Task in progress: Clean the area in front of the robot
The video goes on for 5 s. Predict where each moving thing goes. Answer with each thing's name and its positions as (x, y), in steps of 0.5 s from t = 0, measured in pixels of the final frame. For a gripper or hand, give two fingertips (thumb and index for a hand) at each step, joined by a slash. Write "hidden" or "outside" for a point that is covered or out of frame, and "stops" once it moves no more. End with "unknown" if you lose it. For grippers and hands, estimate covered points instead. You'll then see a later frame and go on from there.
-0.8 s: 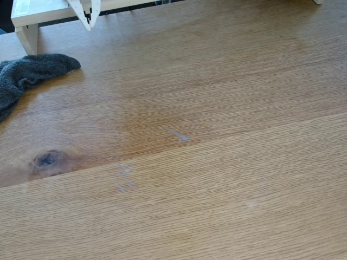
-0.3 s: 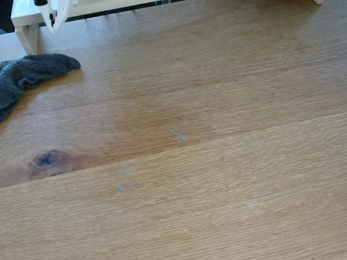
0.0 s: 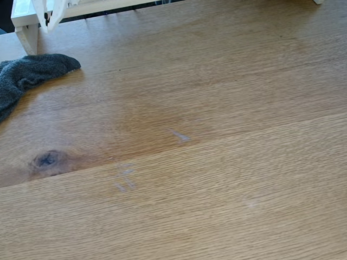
dark gray fuzzy sock: (26, 79) (26, 79) (58, 79) (90, 80) (141, 83) (205, 89) (220, 118) (128, 156) (92, 145) (143, 147) (137, 177)
white teleoperation handle: hidden hidden hidden hidden hidden hidden hidden (323, 34) (339, 12) hidden (317, 42)
white robot gripper: (46, 33)/(50, 30) (10, 70)/(49, 74) (38, 71)/(70, 73) (66, 72)/(90, 71) (119, 81)/(135, 74) (189, 96)/(196, 81) (202, 120)/(210, 108) (107, 155)/(126, 148) (67, 147)/(87, 142) (122, 146)/(138, 135) (118, 178)/(133, 166)
human hand: outside outside outside outside outside outside outside (312, 30)/(318, 57) outside outside (317, 23)/(323, 59)

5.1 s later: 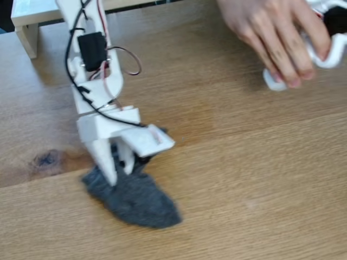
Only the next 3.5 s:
dark gray fuzzy sock: (132, 184) (77, 142) (23, 92) (30, 73) stops
white robot gripper: (113, 185)/(128, 174) (53, 133)/(73, 129) (1, 88)/(10, 86) (7, 67)/(31, 64) (21, 63)/(56, 62) (77, 52)/(81, 49) (87, 41)/(90, 37) (97, 29)/(100, 26)

